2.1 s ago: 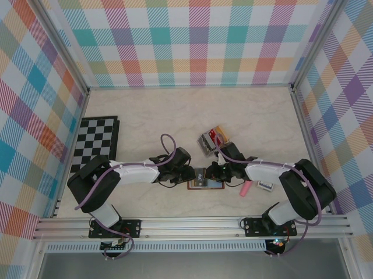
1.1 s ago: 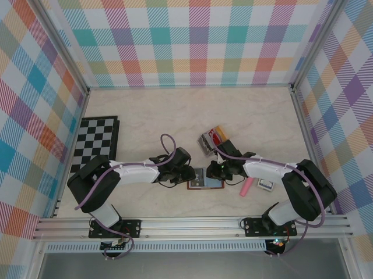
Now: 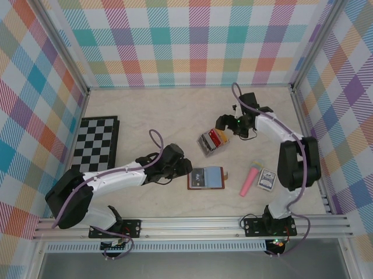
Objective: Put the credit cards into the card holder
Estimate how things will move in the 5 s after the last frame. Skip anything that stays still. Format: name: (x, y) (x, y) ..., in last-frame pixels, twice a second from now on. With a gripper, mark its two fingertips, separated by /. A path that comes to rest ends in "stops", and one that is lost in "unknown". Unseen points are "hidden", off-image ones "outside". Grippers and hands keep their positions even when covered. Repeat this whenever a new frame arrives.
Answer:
clear box of cards: (213, 141) (210, 143) (199, 150) stops
gold credit card: (221, 134) (217, 137) (206, 145) stops
black credit card: (207, 144) (203, 145) (192, 151) stops
robot's left gripper: (180, 169)/(189, 167) (173, 165)/(182, 160) (177, 164)/(185, 159) (182, 156)/(189, 151) (183, 156)/(190, 152) (183, 156)/(190, 152) (184, 156)/(190, 152) (184, 156)/(190, 152) (184, 156)/(190, 152) (181, 156)/(190, 151) (192, 153)/(199, 146)
robot's right gripper: (218, 128)/(233, 133) (208, 129)/(220, 134) (199, 136)/(211, 141) (204, 137)/(217, 138) (205, 141)/(217, 139) (207, 144)/(218, 140) (209, 142)/(216, 139) (210, 140)/(212, 140) (210, 136)/(210, 136) (214, 138)/(214, 138) (211, 146)/(211, 146)

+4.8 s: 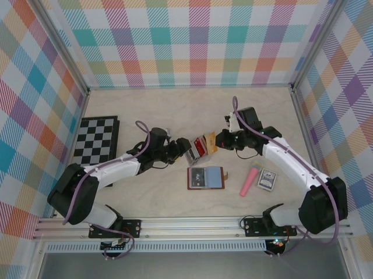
gold credit card: (211, 143) (206, 146) (201, 152) (201, 168) (202, 177) (203, 177) (205, 177) (207, 178) (213, 176) stops
robot's left gripper: (183, 154)/(191, 147) (198, 151)/(203, 146) (199, 149)/(199, 149) (198, 170)/(198, 170) (200, 176)/(200, 176) (200, 176)/(200, 176) (203, 176)/(203, 176) (204, 178)/(204, 178) (209, 177)/(211, 176) (205, 177)/(209, 175) (209, 176)/(213, 175)
robot's right gripper: (215, 143)/(215, 143) (208, 146)/(208, 146) (209, 150)/(211, 152) (211, 172)/(216, 174) (218, 175)/(222, 177) stops

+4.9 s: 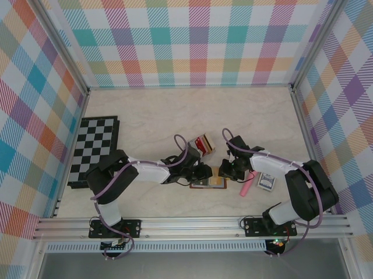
black credit card: (195, 150) (195, 150) (195, 150) (195, 150) (195, 150) (195, 150) (195, 150) (195, 149) (200, 146) (201, 143) (200, 142)
robot's left gripper: (208, 176)/(212, 175) (204, 176)/(208, 175) (189, 172)/(196, 170) (168, 169)/(177, 163) (163, 167)/(171, 160) (157, 169)/(167, 161) (157, 170)/(167, 162) (157, 170)/(167, 162) (165, 165)/(174, 157) (189, 149)/(195, 142) (195, 144)/(196, 142)
robot's right gripper: (220, 176)/(224, 177) (222, 173)/(227, 175) (219, 168)/(224, 170) (206, 146)/(214, 146) (189, 148)/(196, 146) (191, 150)/(197, 146) (194, 147)/(197, 145) (194, 143)/(194, 143) (200, 142)/(200, 142) (206, 142)/(206, 142) (204, 140)/(204, 140)

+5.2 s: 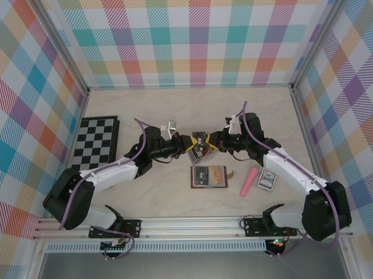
gold credit card: (216, 176) (216, 176) (216, 176) (216, 176) (216, 175) (214, 174) (208, 173) (202, 175) stops
black credit card: (200, 142) (202, 142) (215, 149) (227, 170) (227, 172) (222, 170) (213, 168) (212, 169) (213, 173) (210, 174) (210, 174)
robot's left gripper: (196, 142)/(196, 142) (199, 142)/(199, 142) (190, 155)/(198, 149) (185, 176)/(197, 173) (186, 178)/(197, 175) (188, 178)/(197, 175) (182, 173)/(193, 170) (183, 174)/(195, 171) (190, 176)/(198, 174) stops
robot's right gripper: (205, 141)/(206, 142) (205, 141)/(206, 143) (217, 148)/(217, 148) (228, 169)/(229, 169) (227, 172)/(228, 172) (223, 169)/(224, 170) (209, 169)/(210, 170) (215, 167)/(216, 167) (214, 173)/(215, 173) (211, 173)/(212, 173) (209, 174)/(210, 175)

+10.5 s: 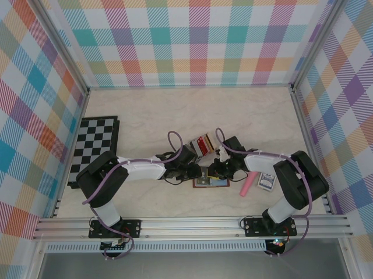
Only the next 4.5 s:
robot's left gripper: (193, 176)/(199, 175) (190, 176)/(199, 174) (189, 176)/(199, 173) (192, 176)/(201, 174) (194, 176)/(200, 174) (199, 170)/(205, 168) (205, 172)/(212, 170) (206, 172)/(213, 171) (206, 172)/(213, 171) (195, 167)/(204, 167)
robot's right gripper: (207, 176)/(209, 176) (210, 169)/(215, 171) (222, 173)/(237, 175) (222, 175)/(230, 176) (219, 174)/(223, 174) (214, 175)/(219, 176) (221, 170)/(226, 171) (224, 172)/(227, 173) stops

